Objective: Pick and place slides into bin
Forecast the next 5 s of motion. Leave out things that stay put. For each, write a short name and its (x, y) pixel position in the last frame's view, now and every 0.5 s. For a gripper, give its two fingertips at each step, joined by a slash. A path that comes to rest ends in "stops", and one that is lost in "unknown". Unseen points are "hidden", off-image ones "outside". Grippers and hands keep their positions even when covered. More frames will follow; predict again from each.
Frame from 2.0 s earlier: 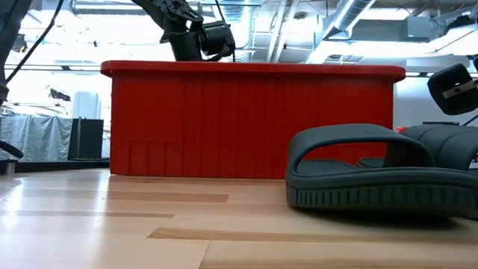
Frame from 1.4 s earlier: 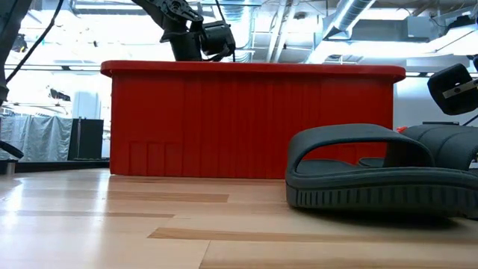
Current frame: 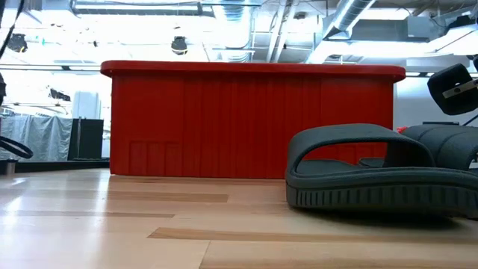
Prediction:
robot's right gripper: outside outside outside outside outside outside outside (382, 56)/(376, 62) (355, 132)/(352, 133) (335, 159)/(332, 158) (334, 160)/(331, 158)

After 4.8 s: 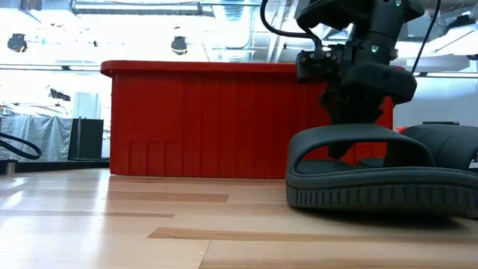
black slide sandal: (383, 172) (383, 172) (383, 172) (382, 164) (382, 160) (381, 165) (380, 156) (370, 76) hidden hidden (257, 16)
robot's right gripper: (333, 162)/(330, 161) (334, 163)/(330, 160) (323, 163)/(318, 160) (327, 190)/(320, 183) (326, 189)/(325, 189) (324, 177)/(324, 177) (307, 134)/(307, 134) (294, 63)/(294, 63) outside outside outside

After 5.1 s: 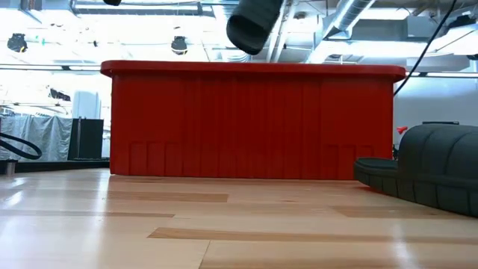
robot's left gripper: outside outside (147, 1)/outside (145, 12)/(146, 8) (144, 13)/(145, 8) (144, 12)/(145, 7) (144, 12)/(145, 7) (144, 12)/(145, 7) (144, 12)/(145, 7) stops
robot's right gripper: outside (270, 50)/(270, 50) (268, 92)/(268, 92) (267, 96)/(267, 96) (264, 95)/(264, 95) (260, 126)/(260, 126) (262, 131)/(262, 131) (260, 131)/(260, 131) (262, 114)/(261, 113) (273, 31)/(273, 32) outside

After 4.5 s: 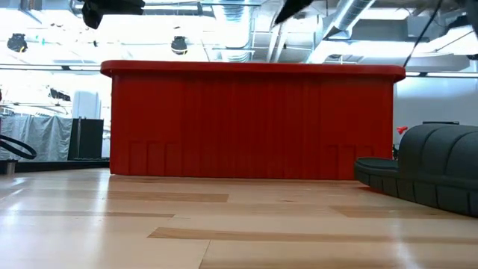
robot's left gripper: (144, 12)/(145, 7) (145, 9)/(146, 3) (146, 6)/(147, 1) (146, 6)/(147, 0) (146, 6)/(147, 0) (146, 6)/(147, 1) (146, 5)/outside (146, 3)/outside (146, 2)/outside stops
robot's right gripper: (273, 31)/(273, 32) outside outside outside (407, 8)/(401, 18) (404, 47)/(400, 55) (406, 88)/(402, 94) (403, 121)/(398, 124) (388, 155)/(384, 156) (377, 158)/(373, 158) (386, 185)/(379, 181)

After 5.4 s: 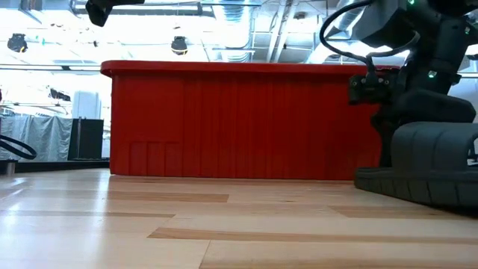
black slide sandal: (429, 168) (436, 168) (440, 146) (421, 89) (388, 17) (349, 22) (308, 48) hidden hidden hidden hidden
robot's left gripper: outside (145, 1)/outside (144, 4)/outside (144, 4)/outside (144, 4)/outside (148, 11)/(148, 5) (148, 11)/(148, 5) (132, 13)/(133, 10) (120, 1)/outside (121, 1)/outside (120, 5)/(121, 2)
robot's right gripper: (388, 196)/(387, 195) (396, 181)/(395, 181) (401, 144)/(401, 144) (361, 88)/(361, 88) outside outside (307, 27)/(307, 27) (294, 87)/(294, 87) (292, 112)/(292, 112) (292, 129)/(292, 129) (288, 136)/(288, 136)

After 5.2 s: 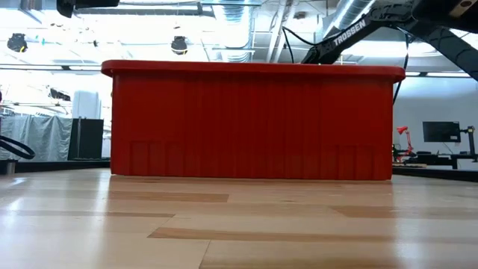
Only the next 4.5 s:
robot's left gripper: (120, 5)/(122, 2) (120, 5)/(122, 2) (120, 5)/(122, 2) (120, 5)/(122, 1) (121, 2)/outside (99, 5)/outside (108, 15)/(105, 7) (116, 20)/(113, 12) (119, 24)/(116, 16) (119, 47)/(117, 38)
robot's right gripper: (288, 136)/(288, 136) (288, 135)/(287, 136) (287, 136)/(287, 137) (275, 107)/(275, 108) (274, 39)/(275, 41) outside outside outside outside outside

